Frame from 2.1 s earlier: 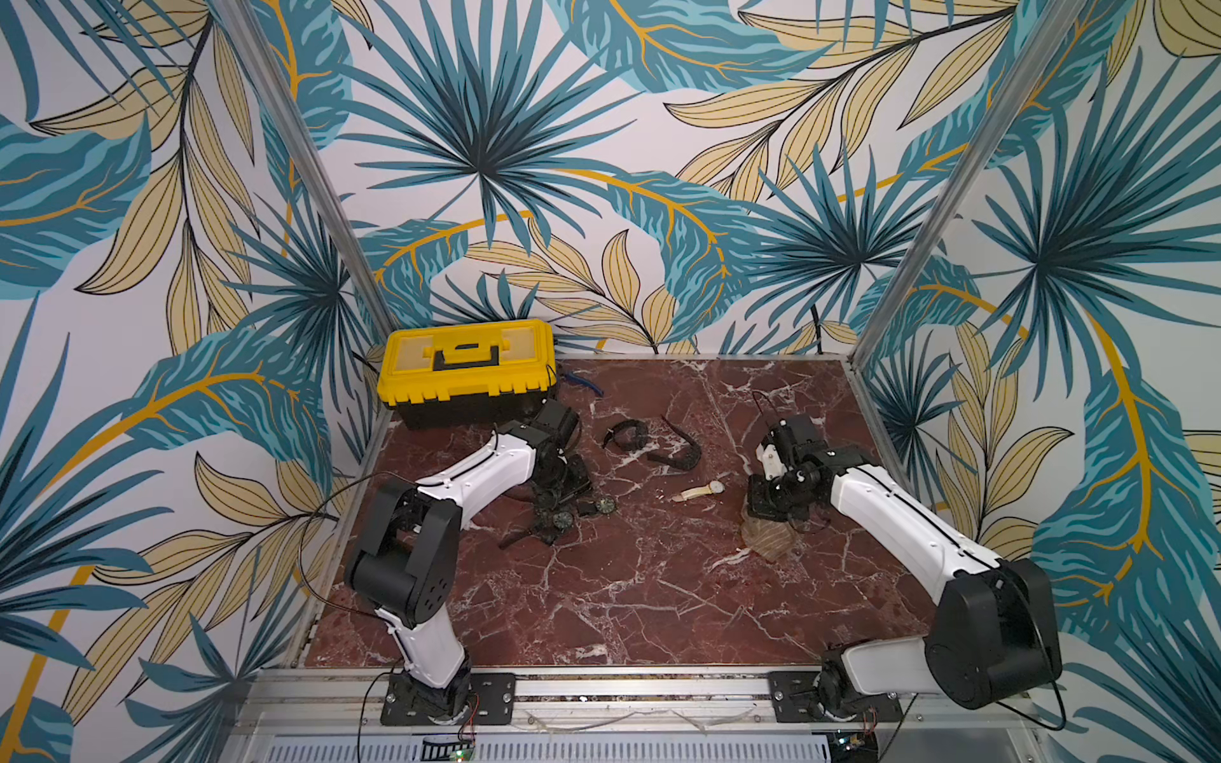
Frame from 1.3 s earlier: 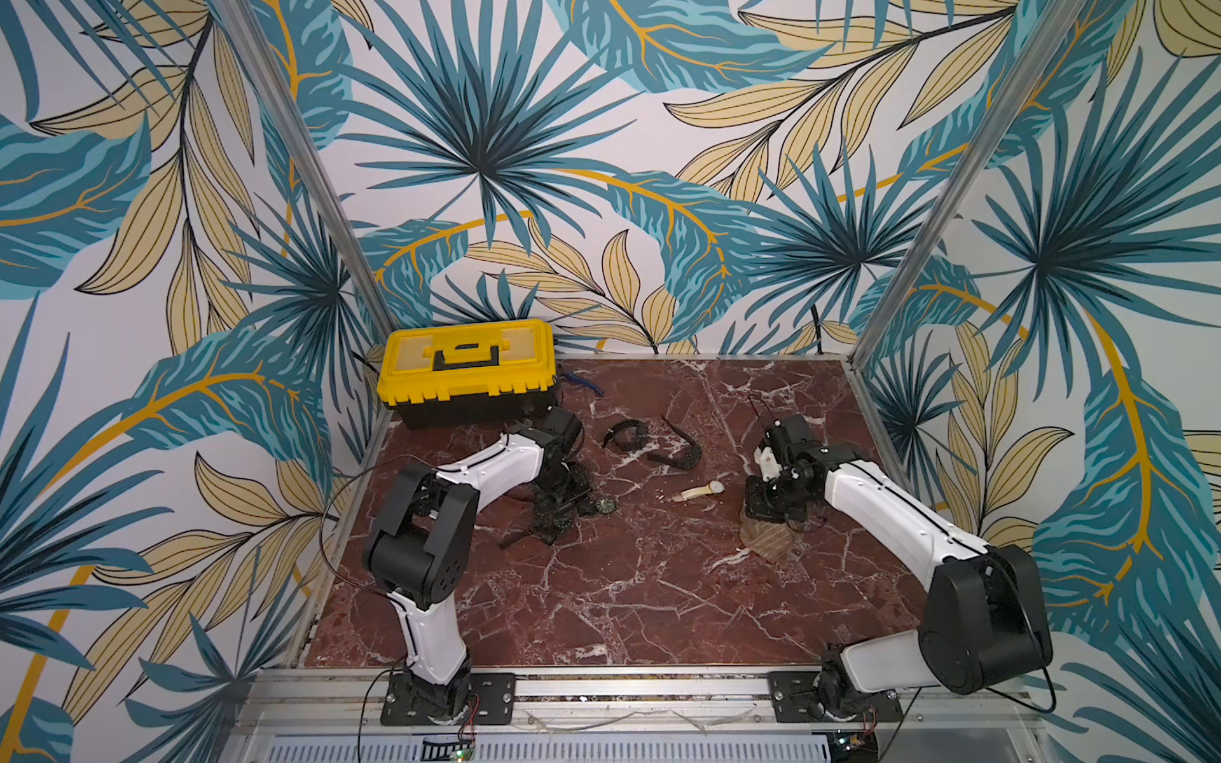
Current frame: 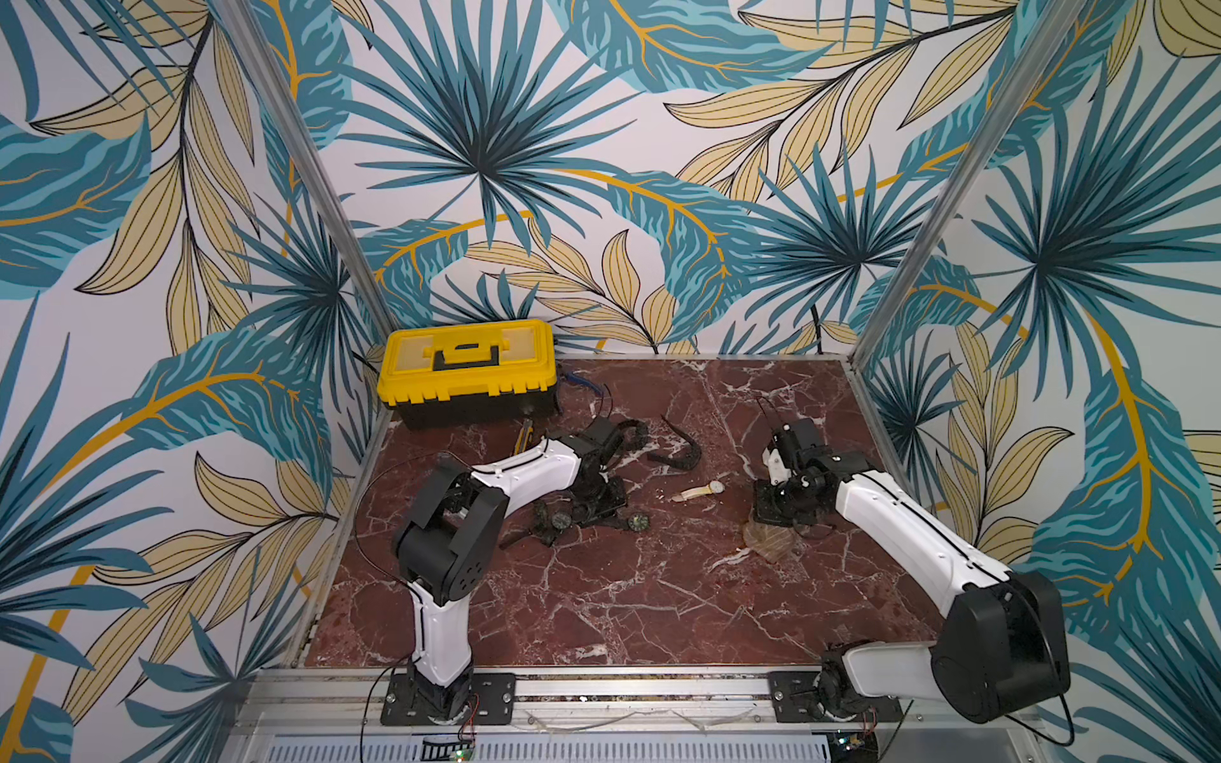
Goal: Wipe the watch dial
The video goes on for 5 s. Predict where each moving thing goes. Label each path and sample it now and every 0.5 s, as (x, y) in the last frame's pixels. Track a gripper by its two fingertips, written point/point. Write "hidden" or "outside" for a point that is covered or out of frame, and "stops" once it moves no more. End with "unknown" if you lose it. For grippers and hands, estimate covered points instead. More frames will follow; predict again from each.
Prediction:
dark wristwatch: (630, 521) (668, 536) (673, 538) (677, 536) stops
brown cloth: (769, 536) (761, 549) (734, 551) (736, 551) (725, 547) (726, 549) stops
robot's left gripper: (618, 524)/(619, 523) (657, 534)/(657, 534) (662, 541)/(663, 540) stops
robot's right gripper: (757, 516)/(759, 516) (725, 537)/(726, 537) (683, 549)/(683, 549) (694, 542)/(695, 542) (680, 526)/(681, 526) (692, 541)/(694, 541) (703, 537)/(704, 537) (693, 551)/(694, 551) (710, 544)/(711, 544) (691, 553)/(692, 553) (698, 550)/(699, 550)

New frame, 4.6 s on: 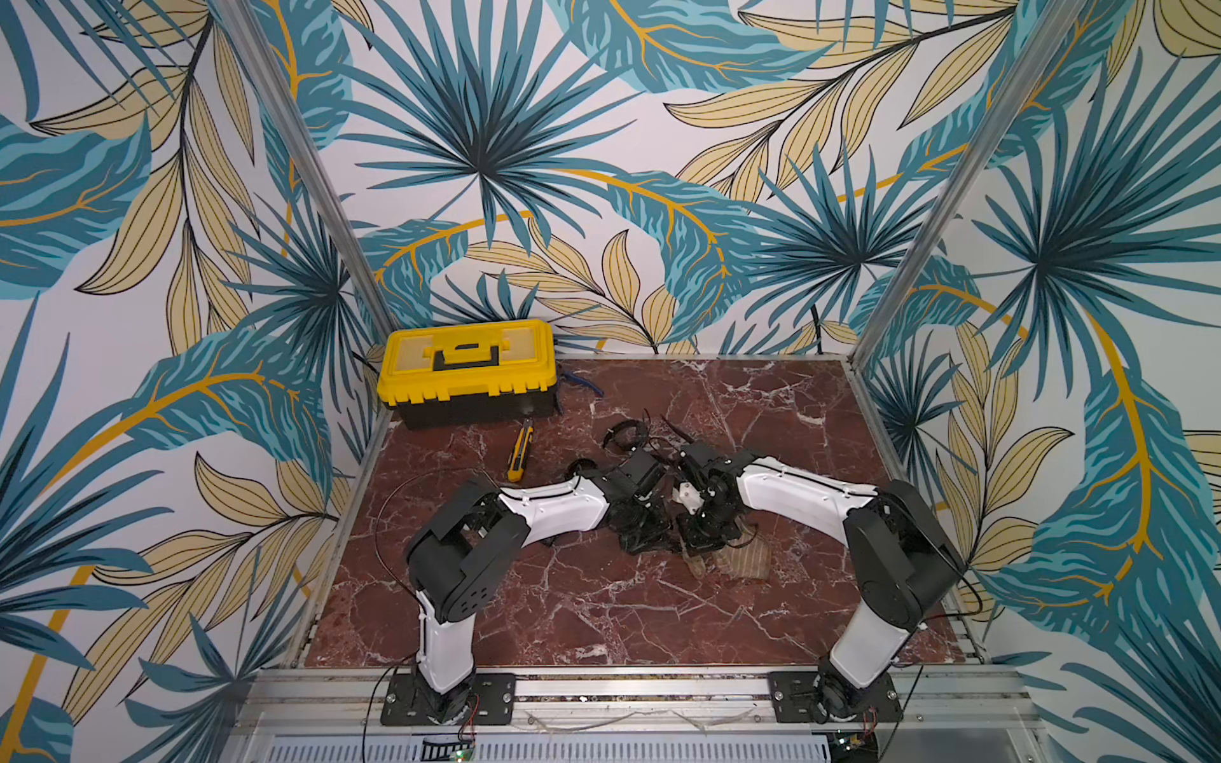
robot's right gripper: (691, 554)/(693, 553) (701, 549)/(702, 549) (702, 543)/(703, 542) (694, 557)/(694, 556) (713, 554)/(720, 552) (707, 539)/(731, 534) (701, 536)/(718, 533) (701, 529)/(702, 528) (680, 536)/(681, 536) (697, 537)/(698, 537) (682, 540)/(683, 540)

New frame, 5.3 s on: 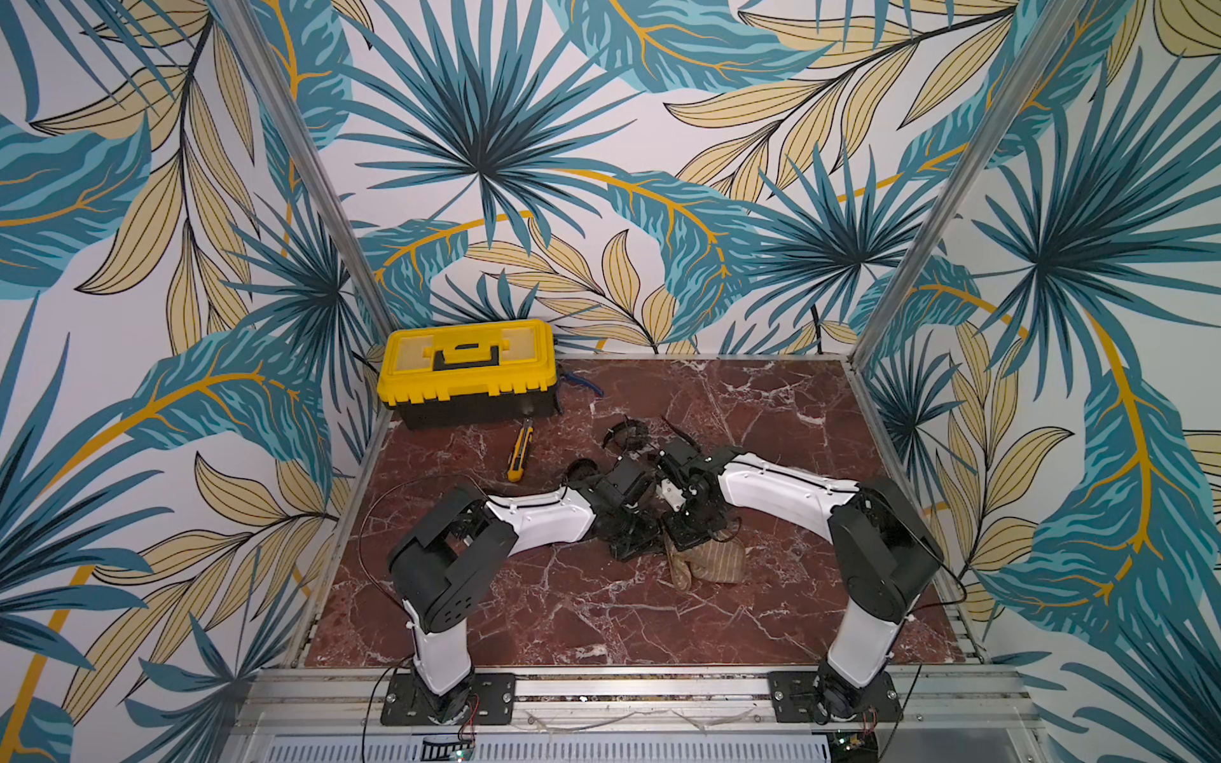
dark wristwatch: (670, 546) (671, 546) (672, 546) (672, 546) (681, 535) (704, 522) stops
brown cloth: (706, 557) (723, 560) (716, 558) (718, 559) (747, 544) (761, 534) (766, 537) (764, 538) (753, 539) (742, 546) (743, 549)
robot's left gripper: (662, 547)/(662, 547) (662, 547)/(662, 547) (662, 547)/(663, 547) (662, 546)/(663, 546) (665, 541)/(666, 540) (697, 516)/(697, 516) (686, 529)/(705, 518) (691, 523)/(707, 514) (698, 527)/(704, 524) (698, 529)/(709, 524) (681, 526)/(694, 520)
robot's right gripper: (683, 546)/(683, 545) (702, 545)/(703, 545) (695, 538)/(696, 538) (689, 547)/(690, 547) (740, 521)/(741, 521) (765, 504)/(766, 504) (766, 512)/(767, 512) (766, 518)/(766, 518) (743, 518)/(744, 518) (728, 528)/(729, 528) (731, 529)/(732, 529)

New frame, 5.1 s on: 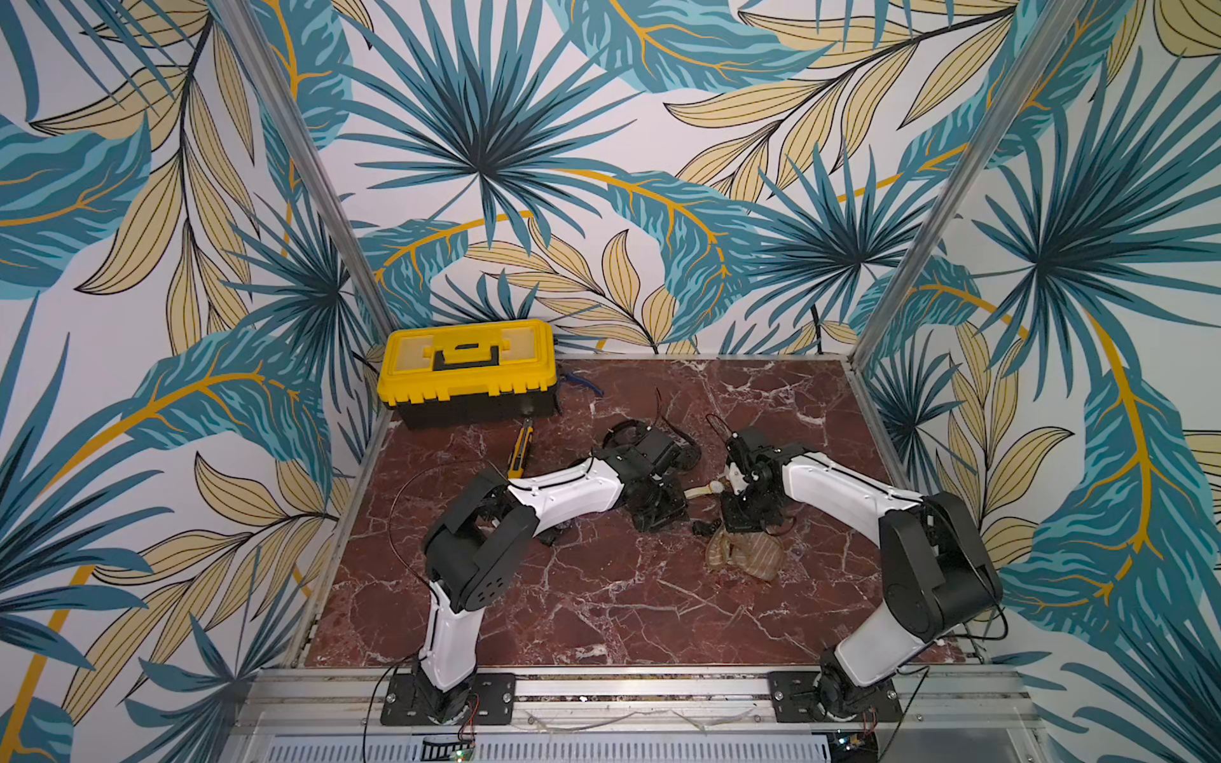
dark wristwatch: (553, 525) (553, 525) (553, 525) (553, 525) (553, 525) (554, 525) (557, 525) (580, 526) (618, 534) (621, 544) (615, 548)
brown cloth: (744, 549) (765, 547) (756, 533) (742, 534) (738, 536) (736, 536) (736, 536) (733, 540) (702, 549) (666, 546) (653, 546)
robot's left gripper: (676, 525)/(689, 518) (646, 523)/(659, 516) (566, 535)/(579, 524) (526, 558)/(538, 544) (533, 551)/(546, 537) (542, 544)/(553, 532) (552, 538)/(552, 538) (579, 531)/(580, 530) (616, 535)/(617, 535) (613, 546)/(614, 546) (609, 545)/(609, 545)
robot's right gripper: (735, 529)/(736, 529) (765, 521)/(766, 521) (762, 515)/(763, 515) (747, 515)/(748, 515) (743, 517)/(744, 517) (741, 516)/(742, 516) (741, 516)/(741, 516) (734, 519)/(735, 519) (701, 530)/(702, 530) (647, 523)/(647, 523) (626, 532)/(627, 531)

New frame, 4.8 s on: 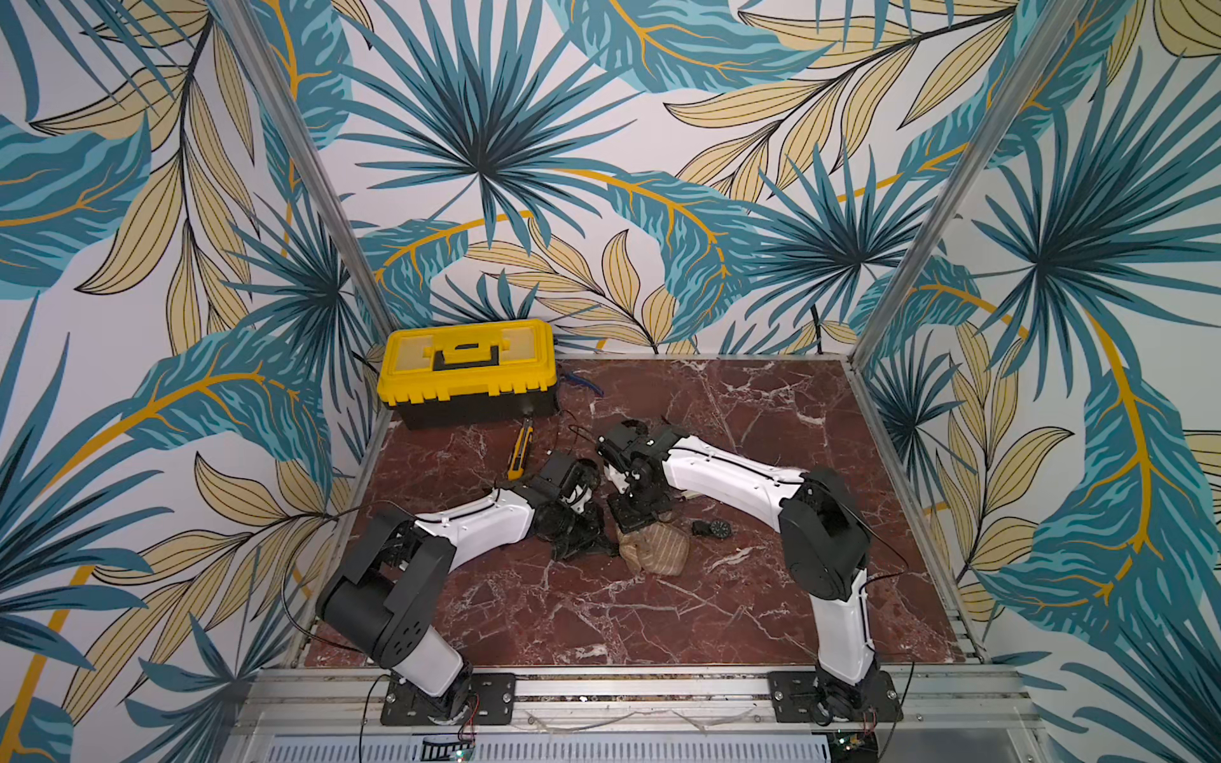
robot's right gripper: (630, 529)/(631, 529) (632, 537)/(633, 536) (646, 528)/(647, 528) (623, 543)/(624, 543) (636, 536)/(636, 535) (646, 534)/(647, 534) (631, 539)/(631, 539) (663, 541)/(664, 540) (632, 539)/(632, 539) (658, 547)/(659, 547) (643, 534)/(643, 534)

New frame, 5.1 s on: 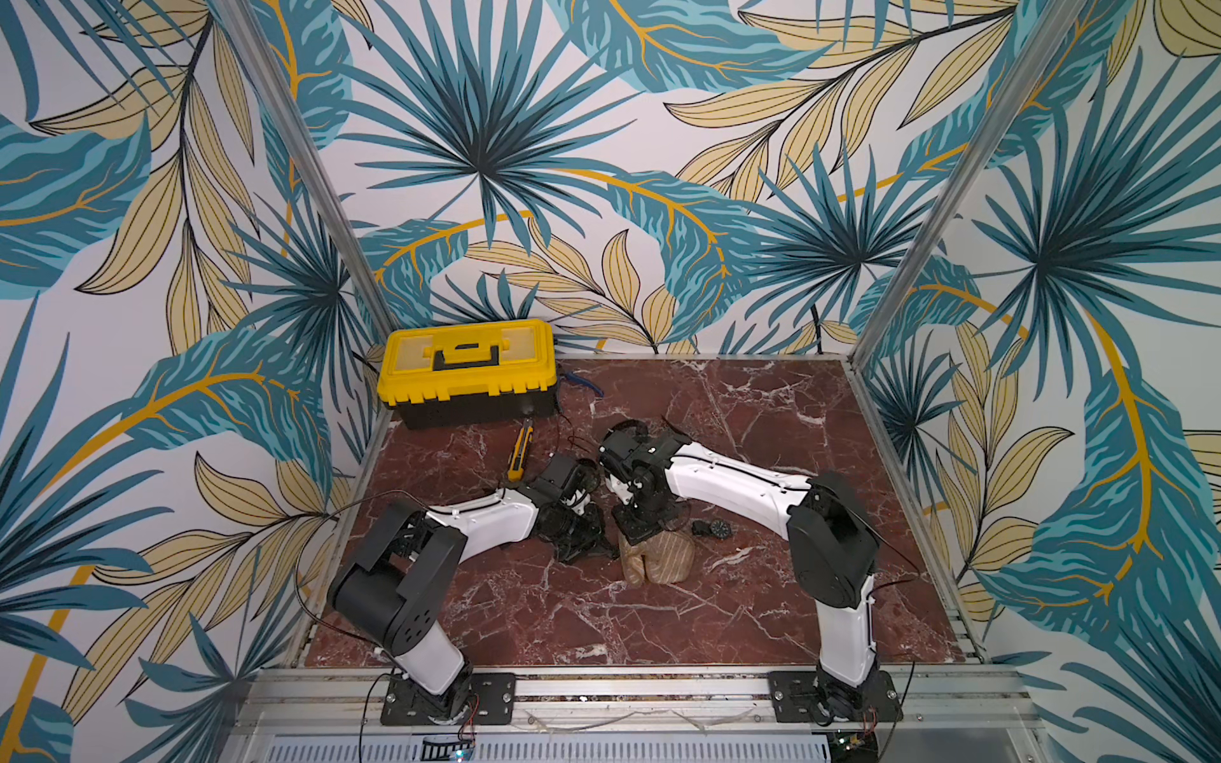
dark wristwatch: (618, 549) (619, 548) (622, 545) (632, 531) (651, 509) stops
brown cloth: (656, 553) (663, 556) (668, 555) (676, 544) (706, 554) (694, 552) (680, 537) (677, 533) (679, 531) (691, 535) (700, 538)
robot's left gripper: (612, 550)/(613, 550) (613, 550)/(613, 550) (613, 550)/(613, 549) (621, 533)/(622, 533) (643, 509)/(644, 508) (637, 507)/(652, 499) (636, 511)/(651, 504) (628, 515)/(646, 506) (603, 503)/(623, 492) (566, 473)/(586, 462) (562, 470)/(582, 459)
robot's right gripper: (637, 540)/(638, 539) (640, 547)/(641, 547) (662, 547)/(663, 547) (677, 524)/(678, 523) (709, 540)/(710, 540) (681, 527)/(681, 526) (665, 507)/(665, 507) (661, 509)/(662, 509) (669, 505)/(670, 505) (690, 512)/(691, 511) (705, 521)/(706, 521)

